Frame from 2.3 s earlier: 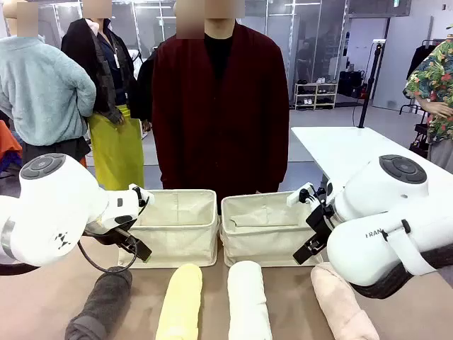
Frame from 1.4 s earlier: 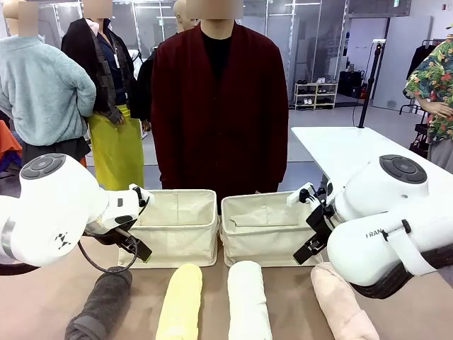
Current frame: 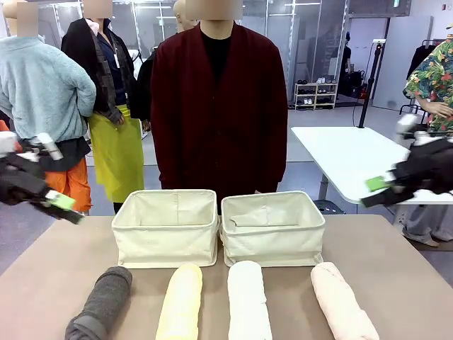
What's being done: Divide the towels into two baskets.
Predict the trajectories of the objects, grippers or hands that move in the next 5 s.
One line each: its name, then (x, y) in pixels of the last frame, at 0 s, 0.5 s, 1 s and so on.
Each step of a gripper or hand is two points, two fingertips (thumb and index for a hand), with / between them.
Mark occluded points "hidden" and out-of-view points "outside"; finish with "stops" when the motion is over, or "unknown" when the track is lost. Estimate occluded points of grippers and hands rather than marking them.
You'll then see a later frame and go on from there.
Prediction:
hand on the left: outside outside outside (179, 184)/(172, 190) (172, 168)/(162, 184) (173, 178)/(166, 198) (170, 178)/(162, 197) (167, 180)/(161, 199) stops
robot's left gripper: (77, 210)/(86, 221) outside/(9, 206) outside outside outside outside (7, 208)/(10, 221) (81, 248)/(64, 249) (103, 266)/(77, 265) (110, 282)/(82, 280) (120, 298)/(91, 297)
robot's right gripper: (354, 204)/(358, 188) outside outside outside stops

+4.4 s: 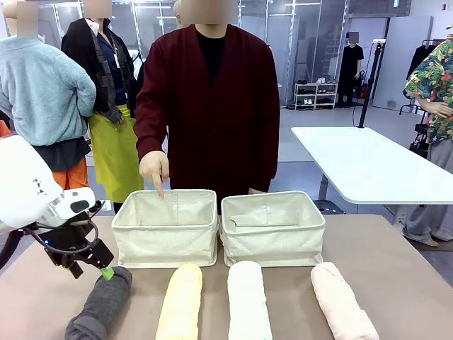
dark gray rolled towel: (100, 309) (100, 309) (101, 309) (101, 307) (82, 298) (75, 292) (71, 288) (108, 225) (129, 221) (150, 217) (163, 219)
hand on the left: (165, 180)/(161, 199) (165, 182)/(161, 201) (166, 184)/(162, 203) (167, 184)/(163, 203) (169, 184)/(166, 204) (170, 184)/(166, 205) (171, 185)/(166, 205) (172, 185)/(168, 205) (176, 175)/(172, 195) (180, 166)/(175, 184) (182, 160)/(177, 177)
robot's left gripper: (109, 278)/(81, 276) (118, 295)/(89, 294) (113, 308)/(109, 308) (115, 304)/(110, 304) (106, 302)/(98, 296) (98, 301)/(92, 293) (90, 290)/(86, 281) (122, 231)/(123, 219) (146, 203)/(150, 194) (159, 205)/(164, 197) (169, 225)/(173, 217)

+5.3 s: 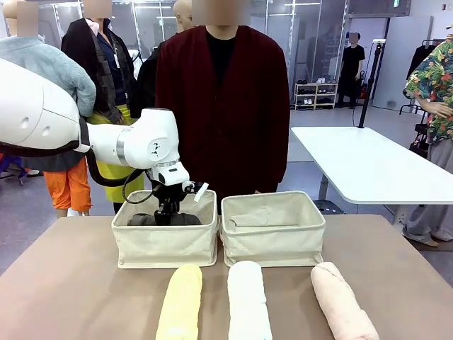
dark gray rolled towel: (165, 226) hidden (163, 237) stops
hand on the right: outside (254, 202)/(259, 213) (254, 202)/(259, 213) (252, 203)/(257, 214) (251, 203)/(256, 214) (250, 202)/(255, 213) (251, 203)/(256, 213) outside (253, 183)/(254, 193) (260, 181)/(273, 198) (260, 181)/(273, 198)
robot's left gripper: (168, 235)/(175, 223) (168, 231)/(176, 217) (169, 228)/(177, 212) (169, 229)/(177, 213) (168, 220)/(174, 205) (147, 201)/(150, 192) (63, 219)/(76, 221) outside stops

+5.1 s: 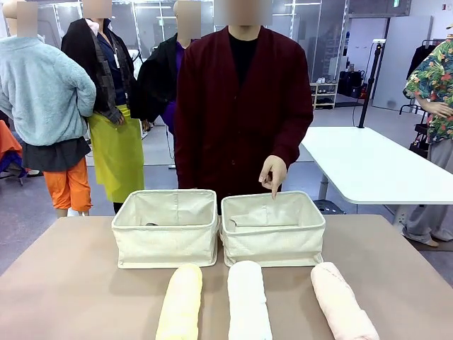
pale pink rolled towel: (344, 307) (344, 307) (344, 307) (343, 307) (342, 307) (346, 302) (365, 299) (370, 302) (363, 288) (298, 217) (279, 194)
hand on the right: (260, 181)/(273, 198) (258, 181)/(271, 199) (257, 183)/(271, 200) (254, 184)/(268, 201) (251, 185)/(265, 202) stops
robot's right gripper: outside (411, 272)/(392, 249) (367, 284)/(343, 266) (344, 296)/(320, 284) (335, 297)/(318, 291) (328, 287)/(318, 285) (333, 286)/(327, 294) (337, 293)/(335, 305) (330, 280)/(330, 294) (277, 218)/(276, 228) (262, 191)/(261, 200)

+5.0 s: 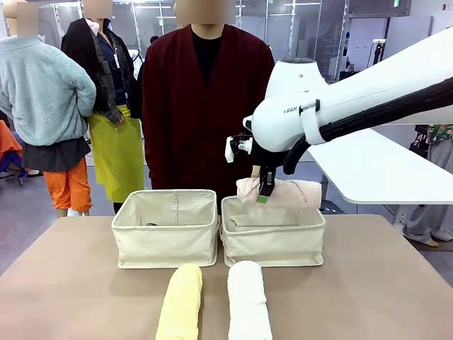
pale pink rolled towel: (279, 194) (278, 195) (271, 204) (274, 215) (270, 229) (269, 234) stops
robot's right gripper: (262, 191)/(261, 200) (260, 192)/(260, 200) (255, 203)/(254, 211) (259, 214)/(260, 223) (260, 214)/(261, 228) (260, 208)/(261, 225) (260, 208)/(261, 226) (260, 208)/(261, 225) (275, 192)/(273, 207) (333, 199)/(335, 203) (423, 218)/(436, 205)

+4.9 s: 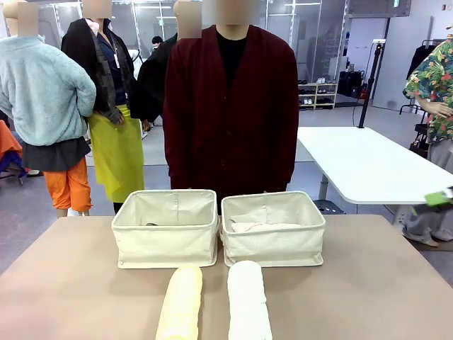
hand on the left: outside (195, 200)/(188, 210) (174, 167)/(169, 175) (173, 182)/(161, 200) (176, 184)/(165, 203) (171, 183)/(161, 203) (165, 185)/(156, 204) (163, 186)/(155, 206) (162, 189)/(154, 210) (162, 192)/(153, 212) (159, 193)/(151, 214)
robot's left gripper: outside outside outside outside outside outside/(5, 267) (65, 240)/(73, 262) (131, 248)/(121, 265) (168, 263)/(148, 276) (189, 288)/(162, 299) (198, 310)/(183, 317)
robot's right gripper: (409, 210)/(420, 200) (450, 251)/outside outside stops

